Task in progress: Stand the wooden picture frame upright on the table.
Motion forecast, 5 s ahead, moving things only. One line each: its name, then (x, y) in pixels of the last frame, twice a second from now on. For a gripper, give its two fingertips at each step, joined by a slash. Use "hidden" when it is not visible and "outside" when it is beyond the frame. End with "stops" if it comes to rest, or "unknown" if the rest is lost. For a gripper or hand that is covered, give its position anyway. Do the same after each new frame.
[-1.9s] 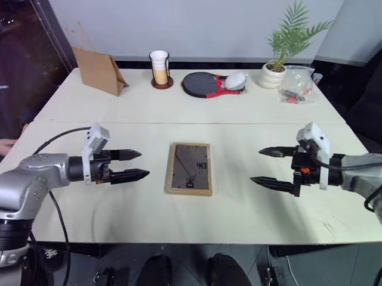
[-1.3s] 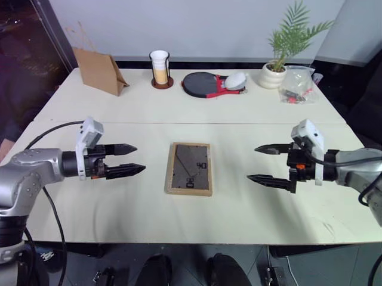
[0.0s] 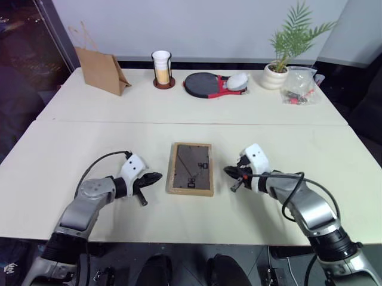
wooden picture frame: (192, 169) (193, 169) (193, 172) (193, 172) (189, 171) (185, 170) (181, 169) (183, 164) (184, 159) (188, 158) (191, 160)
left gripper: (162, 176)/(161, 174) (172, 184)/(171, 183) (171, 190)/(169, 189) (154, 175)/(150, 169) (164, 177)/(160, 175) (175, 179)/(169, 181) (181, 182)/(178, 185) (180, 183)/(177, 185) (178, 183)/(176, 185) (180, 183)/(178, 186) (184, 186)/(182, 188)
right gripper: (223, 170)/(224, 168) (216, 181)/(217, 179) (215, 190)/(217, 188) (239, 176)/(241, 173) (225, 178)/(226, 176) (211, 181)/(212, 179) (199, 184)/(201, 182) (199, 167)/(204, 159) (198, 151)/(208, 137) (183, 152)/(193, 133) (176, 153)/(187, 133)

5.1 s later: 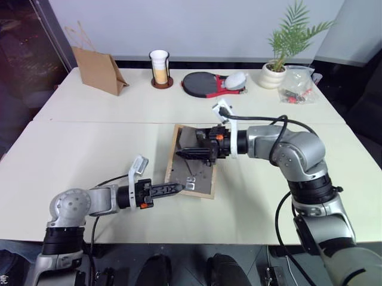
wooden picture frame: (192, 161) (193, 151) (195, 148) (191, 148) (188, 147) (188, 154) (191, 157) (192, 154) (193, 149) (195, 153) (195, 153)
left gripper: (185, 187)/(183, 189) (187, 177)/(185, 179) (188, 174)/(186, 176) (185, 174)/(183, 177) (182, 174)/(180, 176) (181, 180)/(179, 183) (185, 185)/(182, 187) (185, 183)/(182, 185) (186, 178)/(184, 180) (189, 181)/(186, 184) (180, 187)/(176, 188)
right gripper: (175, 153)/(186, 133) (176, 151)/(189, 129) (179, 150)/(193, 127) (200, 145)/(213, 126) (223, 137)/(236, 125) (210, 125)/(213, 126) (195, 137)/(197, 139) (228, 153)/(234, 135) (218, 131)/(222, 143) (207, 134)/(209, 144) (205, 137)/(207, 144)

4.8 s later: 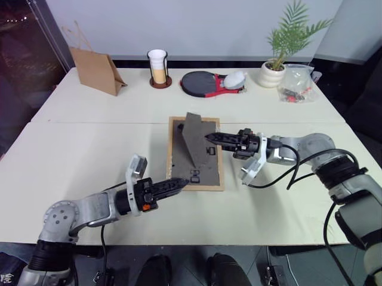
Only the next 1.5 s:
left gripper: (189, 181)/(186, 185) (166, 195)/(160, 192) (150, 188)/(142, 180) (150, 181)/(141, 171)
right gripper: (204, 136)/(207, 143) (205, 138)/(208, 146) (207, 158)/(208, 157) (204, 177)/(205, 169)

